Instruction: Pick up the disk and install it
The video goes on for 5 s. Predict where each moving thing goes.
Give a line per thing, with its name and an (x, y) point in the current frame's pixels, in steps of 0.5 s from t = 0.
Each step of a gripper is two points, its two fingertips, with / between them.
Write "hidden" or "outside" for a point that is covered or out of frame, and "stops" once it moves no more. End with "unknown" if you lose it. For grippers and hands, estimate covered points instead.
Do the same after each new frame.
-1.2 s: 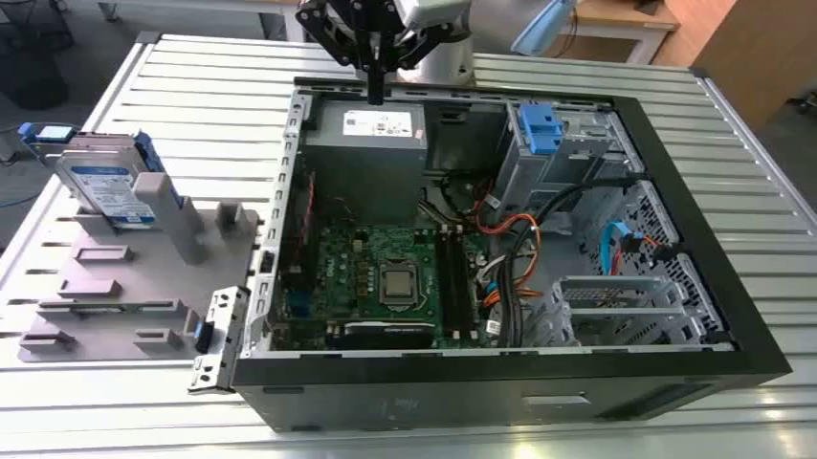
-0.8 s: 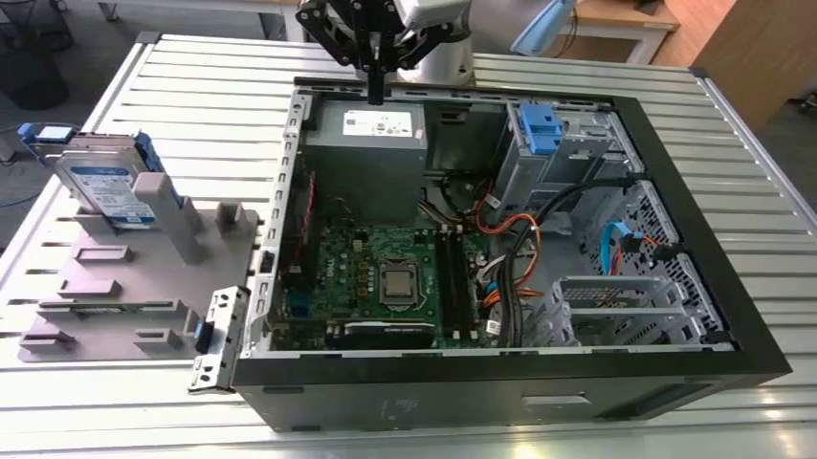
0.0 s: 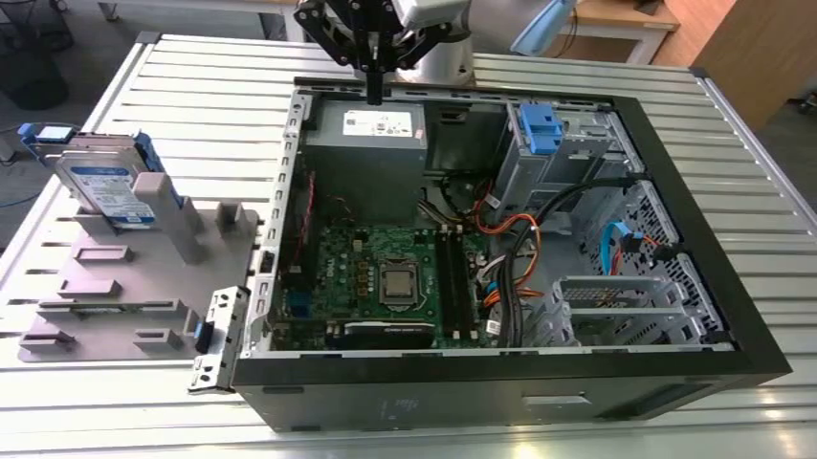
black robot gripper: (370, 103)/(378, 103) (367, 103)/(375, 103) (364, 103)/(371, 103) (361, 103)/(368, 103) (357, 103)/(365, 103) (353, 103)/(361, 103) (349, 103)/(357, 103) (347, 103)/(355, 103) stops

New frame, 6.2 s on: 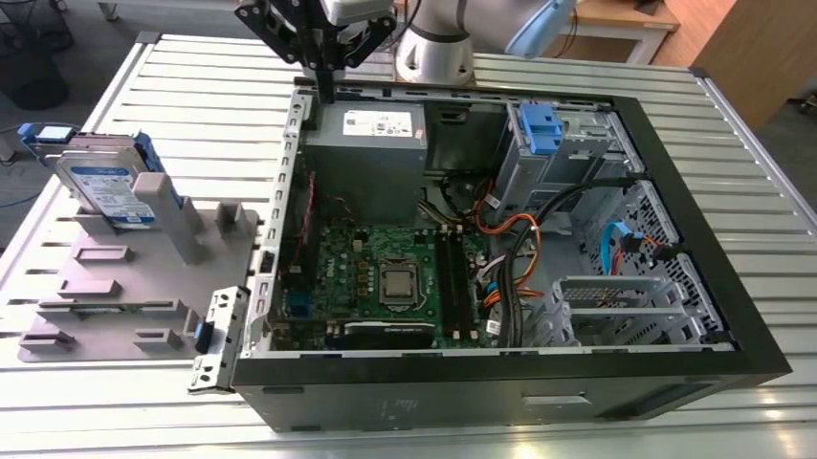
black robot gripper: (323, 102)/(331, 102) (316, 102)/(324, 102) (310, 101)/(317, 101) (303, 101)/(311, 101) (296, 101)/(304, 101) (294, 101)/(302, 101) (292, 101)/(300, 101) (287, 101)/(295, 101) (280, 101)/(288, 101) (274, 101)/(281, 101) (267, 101)/(274, 101)

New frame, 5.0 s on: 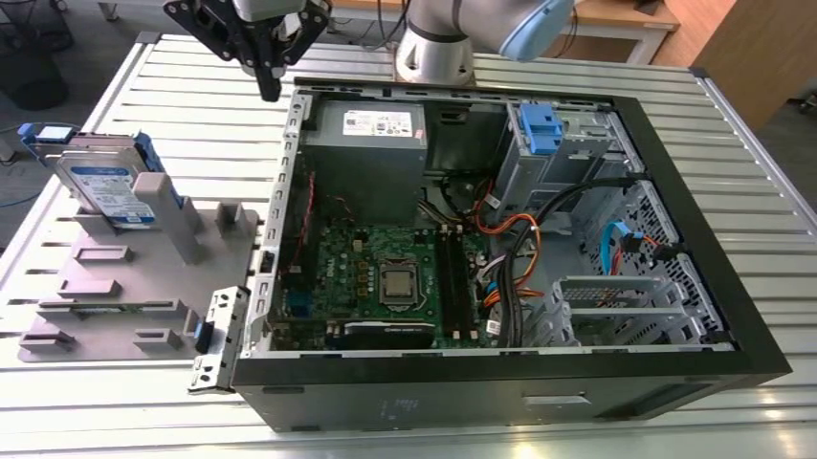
black robot gripper: (267, 101)/(274, 101) (260, 100)/(268, 100) (253, 100)/(261, 100) (246, 100)/(254, 100) (244, 99)/(252, 99) (242, 100)/(250, 100) (235, 100)/(242, 100) (227, 100)/(235, 100) (219, 101)/(226, 101) (207, 101)/(215, 101) (195, 102)/(203, 102)

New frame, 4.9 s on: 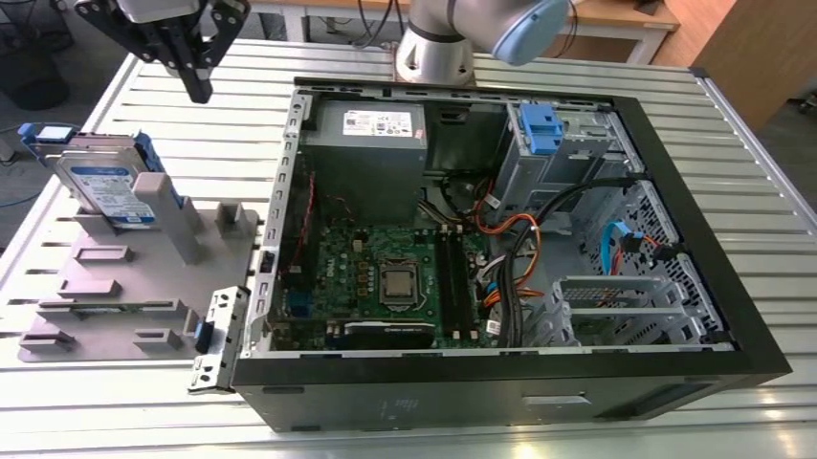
black robot gripper: (198, 102)/(206, 102) (186, 102)/(193, 102) (174, 102)/(182, 102) (162, 103)/(170, 103) (156, 104)/(163, 104) (150, 105)/(158, 105) (148, 105)/(156, 105) (147, 105)/(154, 105) (144, 105)/(151, 105) (139, 105)/(147, 105) (135, 106)/(143, 106)

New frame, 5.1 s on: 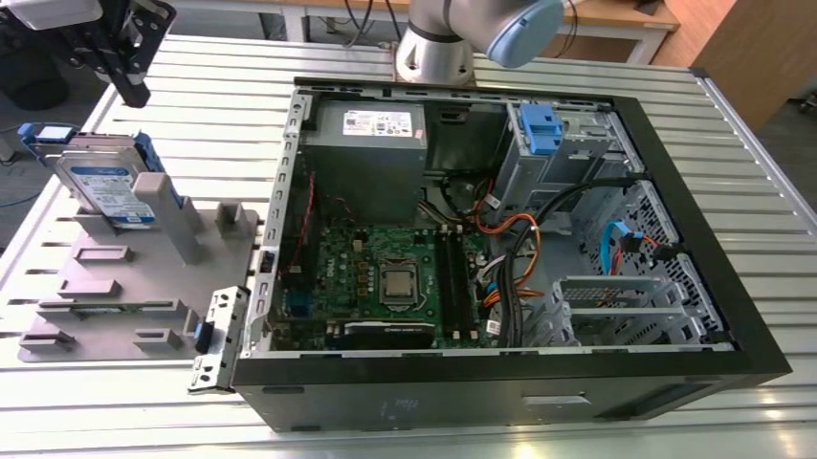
black robot gripper: (134, 106)/(142, 106) (133, 106)/(141, 106) (131, 106)/(139, 106) (126, 106)/(134, 106) (119, 106)/(127, 106) (113, 106)/(120, 106) (107, 107)/(114, 107) (101, 108)/(108, 108) (97, 112)/(105, 112) (93, 115)/(101, 115) (90, 118)/(97, 118)

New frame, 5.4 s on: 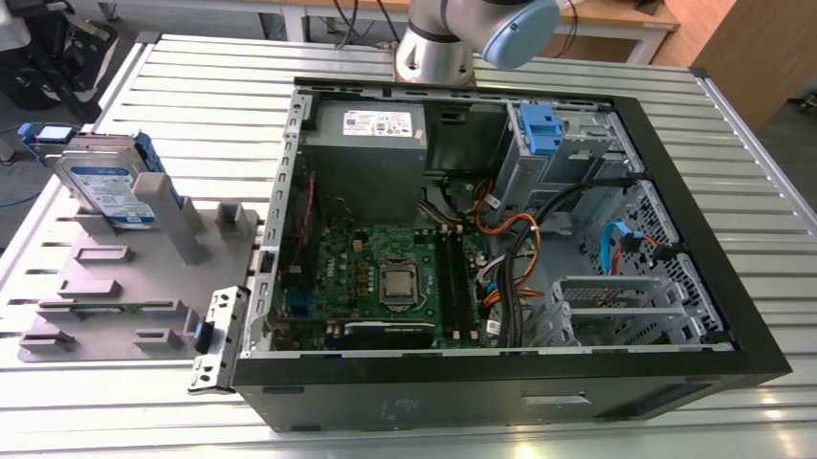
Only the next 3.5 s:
black robot gripper: (87, 121)/(94, 121) (86, 121)/(94, 121) (86, 122)/(93, 122) (86, 122)/(93, 122) (78, 126)/(86, 126) (75, 131)/(83, 131) stops

